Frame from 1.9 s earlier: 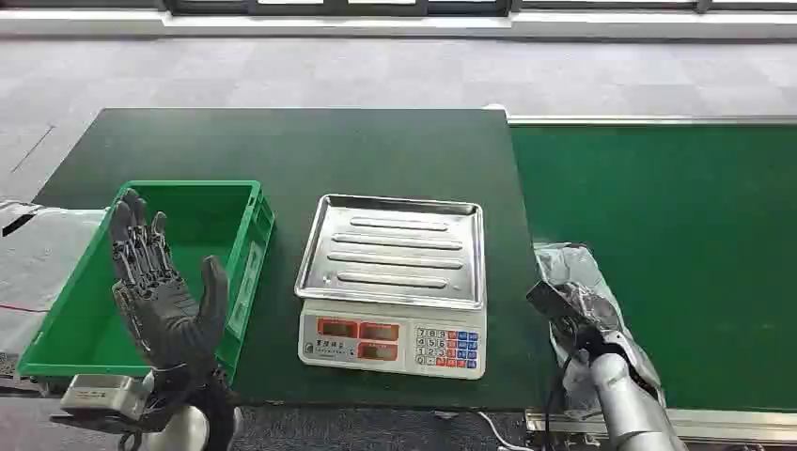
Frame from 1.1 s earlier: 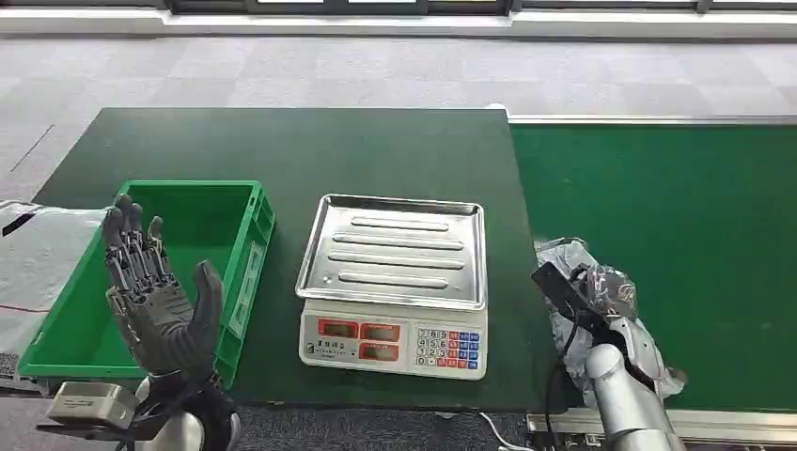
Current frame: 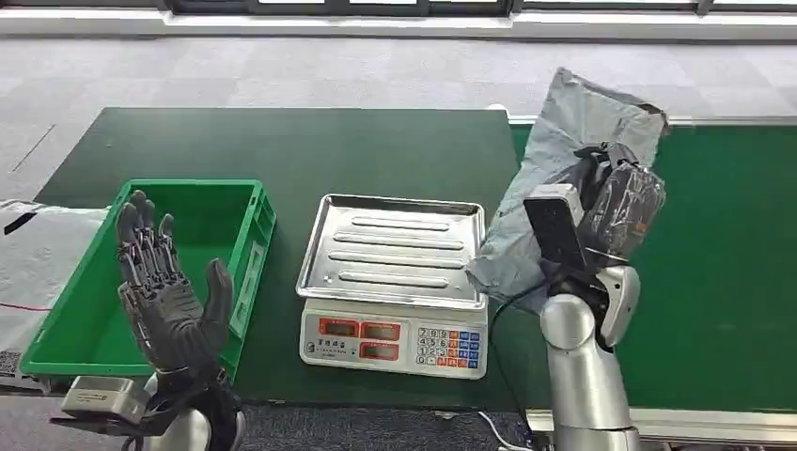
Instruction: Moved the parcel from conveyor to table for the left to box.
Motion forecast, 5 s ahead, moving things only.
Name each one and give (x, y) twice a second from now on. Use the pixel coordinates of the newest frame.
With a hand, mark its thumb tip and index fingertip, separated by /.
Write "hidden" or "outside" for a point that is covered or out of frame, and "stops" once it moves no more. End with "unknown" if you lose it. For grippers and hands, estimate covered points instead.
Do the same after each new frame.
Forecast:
grey plastic parcel with red print: (564, 189) (476, 190) (441, 210) (419, 234) (401, 253) stops
left robot hand: (215, 263)/(139, 194) (246, 248)/(175, 177) (258, 242)/(191, 169) (267, 239)/(202, 164) (273, 235)/(210, 159) (269, 235)/(205, 159) (278, 230)/(218, 155) (331, 206)/(289, 134) (371, 201)/(344, 137) (419, 234)/(415, 178) (435, 265)/(422, 221)
right robot hand: (574, 178)/(588, 150) (478, 159)/(491, 128) (434, 171)/(445, 135) (404, 191)/(412, 149) (378, 207)/(384, 158) (367, 207)/(382, 146) (381, 203)/(426, 135) (501, 187)/(646, 155) (646, 183)/(795, 278) (622, 175)/(795, 245) (597, 169)/(795, 211)

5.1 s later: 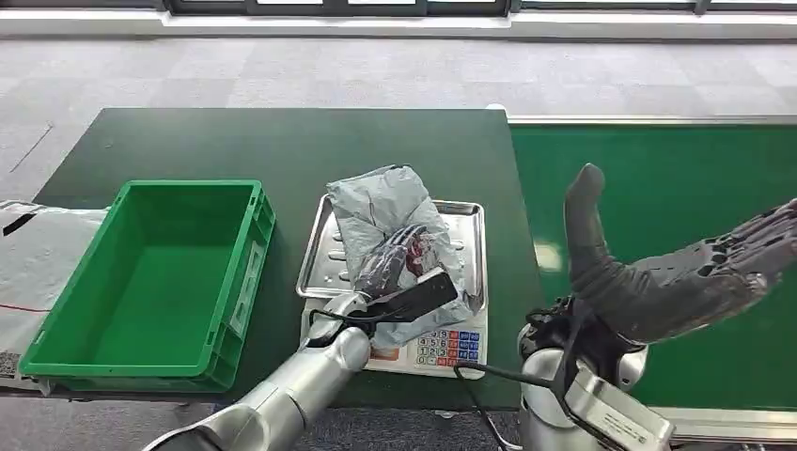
grey plastic parcel with red print: (401, 255) (400, 255) (389, 259) (320, 223) (256, 169) (220, 214) (214, 228) stops
grey plastic parcel with red print: hidden hidden hidden hidden hidden hidden (793, 277) (791, 284) (788, 290) (784, 295) (777, 299)
left robot hand: (438, 272)/(423, 229) (431, 270)/(432, 242) (416, 268)/(408, 247) (342, 211)/(328, 190) (241, 151)/(213, 135) (159, 135)/(125, 127) (142, 159)/(98, 148) (145, 168)/(69, 145) (166, 182)/(88, 147) (191, 198)/(119, 152) (217, 226)/(154, 179)
right robot hand: (592, 168)/(795, 204) (578, 167)/(795, 191) (570, 167)/(793, 169) (579, 169)/(795, 180) (600, 170)/(795, 213) (605, 171)/(795, 221) (606, 171)/(795, 222) (609, 190)/(756, 168) (640, 210)/(763, 167) (676, 230)/(785, 183) (688, 259)/(777, 208)

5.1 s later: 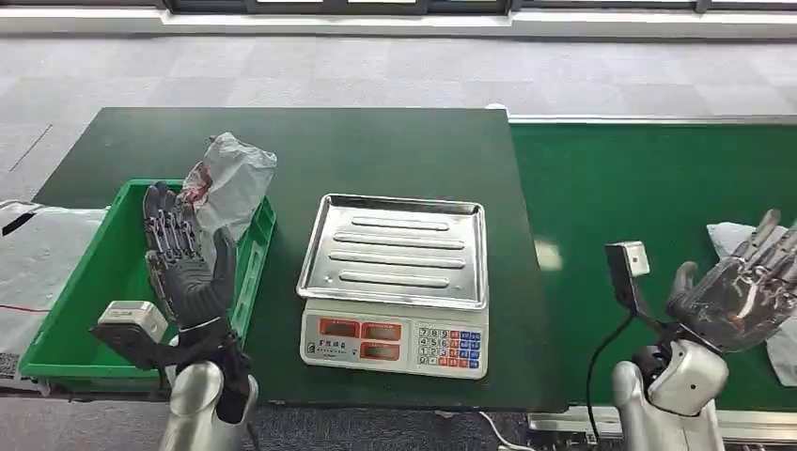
grey plastic parcel with red print: (776, 300) (768, 300) (760, 300) (751, 300) (740, 300) (730, 301) (719, 301) (707, 303) (697, 303) (693, 301) (686, 292)
left robot hand: (223, 232)/(161, 186) (225, 260)/(168, 217) (235, 260)/(179, 218) (235, 261)/(183, 216) (238, 260)/(183, 217) (234, 258)/(177, 211) (232, 260)/(173, 212) (233, 260)/(175, 212) (234, 260)/(177, 212) (231, 261)/(175, 211) (228, 262)/(170, 213)
right robot hand: (689, 265)/(773, 213) (740, 297)/(795, 247) (755, 326)/(791, 314) (755, 333)/(793, 321) (746, 334)/(792, 323) (725, 311)/(776, 275) (721, 314)/(773, 282) (709, 317)/(747, 292) (700, 320)/(728, 300) (691, 316)/(714, 302) (679, 301)/(701, 280)

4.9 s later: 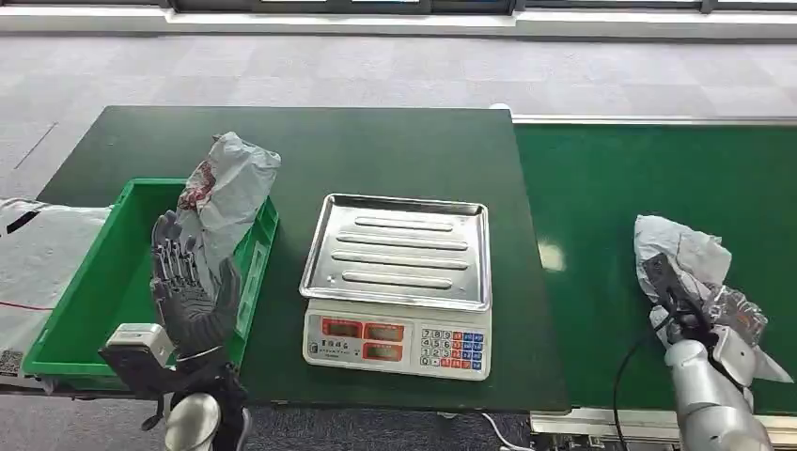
grey plastic parcel with red print: (701, 299) (628, 265) (554, 230) (463, 217) (420, 233) (408, 240) (398, 260) (386, 291) stops
left robot hand: (228, 262)/(171, 213) (226, 261)/(168, 213) (224, 261)/(165, 213) (225, 260)/(166, 213) (223, 254)/(163, 207) (225, 247)/(167, 202) (228, 246)/(170, 202) (233, 249)/(176, 205) (252, 254)/(197, 206) (314, 263)/(272, 198) (347, 264)/(313, 192)
right robot hand: (691, 308)/(715, 288) (628, 276)/(648, 248) (565, 244)/(581, 209) (487, 227)/(497, 187) (438, 237)/(451, 196) (417, 252)/(435, 174) (431, 249)/(473, 165) (463, 250)/(545, 154) (503, 253)/(625, 188) (593, 219)/(795, 281) (614, 195)/(795, 277)

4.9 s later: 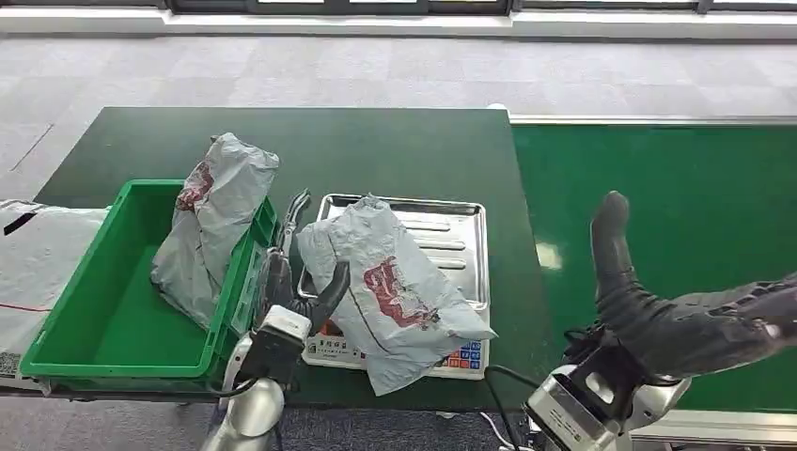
grey plastic parcel with red print: (387, 294) (387, 294) (388, 294) (389, 295) (389, 296) (379, 293) (356, 283) (336, 271) (229, 242) (165, 223) (154, 207)
white plastic parcel with red logo: hidden hidden hidden hidden (795, 302) (793, 304) (791, 306) (788, 309) (783, 311) (778, 314) (770, 316)
left robot hand: (344, 264)/(308, 192) (362, 261)/(334, 193) (387, 260)/(367, 204) (398, 265)/(384, 213) (398, 269)/(390, 225) (382, 262)/(376, 232) (347, 245)/(328, 213) (315, 219)/(287, 193) (226, 190)/(188, 180) (149, 173)/(106, 174) (146, 154)/(104, 144)
right robot hand: (615, 196)/(795, 279) (610, 195)/(795, 269) (600, 194)/(795, 247) (595, 194)/(795, 227) (593, 194)/(794, 211) (589, 195)/(790, 194) (588, 195)/(784, 190) (585, 196)/(777, 186) (590, 198)/(781, 189) (594, 199)/(785, 192) (601, 200)/(792, 196)

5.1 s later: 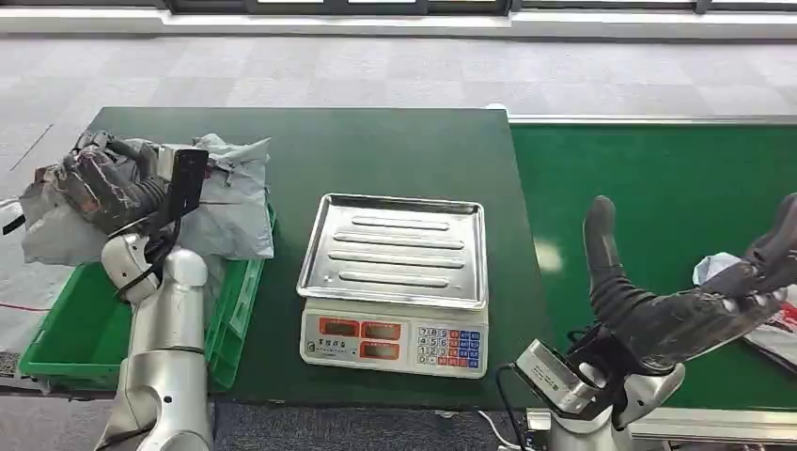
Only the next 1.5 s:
grey plastic parcel with red print: (149, 203) (177, 207) stops
white plastic parcel with red logo: (768, 316) (761, 319) (752, 321) (743, 324)
left robot hand: (147, 150)/(105, 136) (154, 154)/(97, 125) (90, 131)/(11, 113) (130, 156)/(11, 95)
right robot hand: (603, 201)/(793, 197) (594, 202)/(770, 183) (582, 211)/(721, 183) (636, 227)/(715, 174)

